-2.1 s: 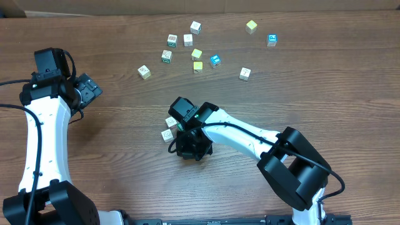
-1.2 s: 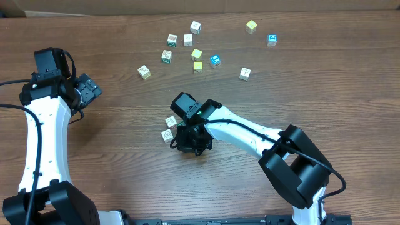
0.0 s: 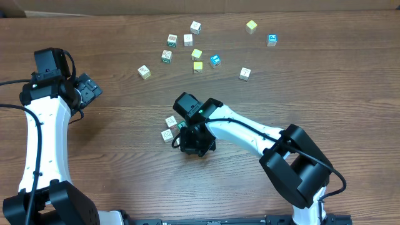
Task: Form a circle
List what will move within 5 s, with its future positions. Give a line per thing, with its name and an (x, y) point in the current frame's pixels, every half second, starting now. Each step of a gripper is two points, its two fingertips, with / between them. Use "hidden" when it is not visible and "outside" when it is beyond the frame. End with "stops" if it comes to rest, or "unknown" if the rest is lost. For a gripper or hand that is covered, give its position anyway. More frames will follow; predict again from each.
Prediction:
robot's left gripper: (66, 114)/(90, 92) (66, 114)/(90, 92) (66, 114)/(90, 92) (66, 114)/(90, 92) (66, 114)/(90, 92) (66, 114)/(90, 92) (66, 114)/(90, 92) (66, 114)/(90, 92) (66, 114)/(90, 92) (66, 114)/(90, 92) (87, 99)/(93, 94)
robot's right gripper: (190, 153)/(190, 153) (187, 150)/(187, 150) (189, 151)/(189, 151) (188, 149)/(188, 149) (189, 147)/(189, 147) (186, 151)/(186, 151) (183, 150)/(183, 150) (184, 151)/(184, 151) (208, 135)/(208, 135) (230, 116)/(231, 117) (251, 104)/(256, 105)

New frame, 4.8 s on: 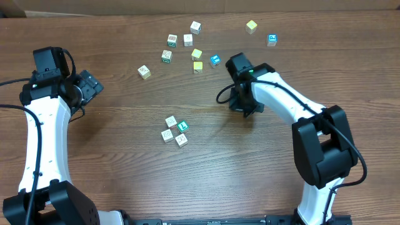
robot's left gripper: (69, 111)/(92, 88) (100, 88)/(100, 88) (97, 62)/(97, 62) (129, 120)/(129, 120) (140, 134)/(140, 134) (150, 139)/(150, 139) (158, 148)/(158, 148) (159, 146)/(159, 146) (154, 139)/(154, 139) (150, 130)/(150, 130) (146, 128)/(146, 128)
robot's right gripper: (242, 109)/(244, 109) (251, 99)/(278, 106) (249, 96)/(276, 102) (248, 95)/(276, 102) (248, 95)/(276, 102) (248, 95)/(276, 102) (248, 95)/(276, 102) (248, 95)/(276, 102) (248, 95)/(276, 102) (250, 101)/(254, 101) (216, 104)/(217, 104)

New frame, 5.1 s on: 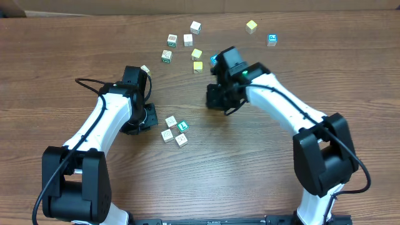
robot's left gripper: (146, 127)/(146, 127) (146, 127)/(147, 127) (146, 127)/(148, 127) (147, 127)/(148, 126) (147, 127)/(148, 126) (147, 127)/(149, 126) (147, 127)/(148, 126) (146, 138)/(146, 138) (153, 142)/(153, 142) (156, 142)/(156, 142) (157, 143)/(157, 143)
robot's right gripper: (209, 106)/(209, 106) (197, 117)/(197, 117) (198, 120)/(198, 120) (196, 121)/(196, 121) (192, 124)/(192, 124) (191, 125)/(191, 125) (192, 126)/(192, 126) (210, 116)/(210, 116) (231, 107)/(232, 108) (245, 104)/(246, 104) (236, 95)/(260, 105)

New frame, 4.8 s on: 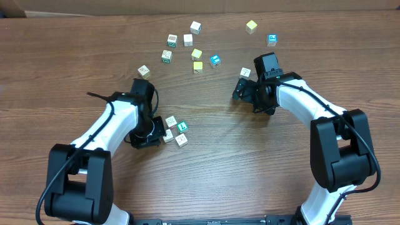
robot's left gripper: (157, 143)/(157, 143) (157, 142)/(157, 142) (158, 143)/(158, 143) (160, 142)/(160, 142) (161, 143)/(161, 142) (161, 143)/(161, 142) (161, 143)/(161, 142) (161, 143)/(161, 143) (160, 146)/(160, 146) (142, 114)/(142, 114) (117, 97)/(118, 96)
robot's right gripper: (236, 95)/(260, 105) (237, 95)/(261, 105) (237, 95)/(261, 105) (237, 95)/(261, 105) (237, 95)/(261, 105) (237, 95)/(261, 105) (237, 95)/(261, 105) (237, 95)/(261, 105) (236, 93)/(261, 104) (238, 104)/(238, 104) (200, 134)/(200, 134)

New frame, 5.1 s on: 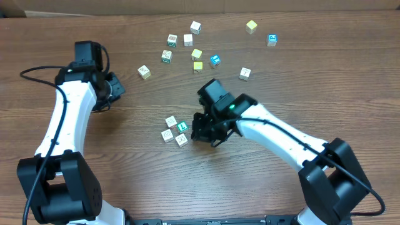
robot's left gripper: (111, 97)/(113, 96) (94, 105)/(120, 88) stops
robot's right gripper: (195, 138)/(195, 138) (192, 148)/(192, 148) (194, 136)/(194, 136) (191, 135)/(191, 135) (189, 136)/(189, 136) (187, 138)/(187, 138) (191, 139)/(191, 139) (186, 154)/(186, 154) (186, 151)/(186, 151) (185, 148)/(185, 148) (185, 151)/(185, 151)

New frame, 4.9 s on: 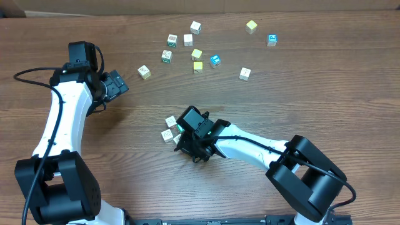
robot's right gripper: (185, 150)/(185, 150) (180, 152)/(180, 152) (166, 145)/(166, 145) (167, 148)/(167, 148) (170, 145)/(170, 145) (171, 145)/(171, 145) (172, 143)/(172, 143) (173, 142)/(173, 142) (165, 139)/(165, 139) (209, 89)/(228, 93) (277, 73)/(300, 90)

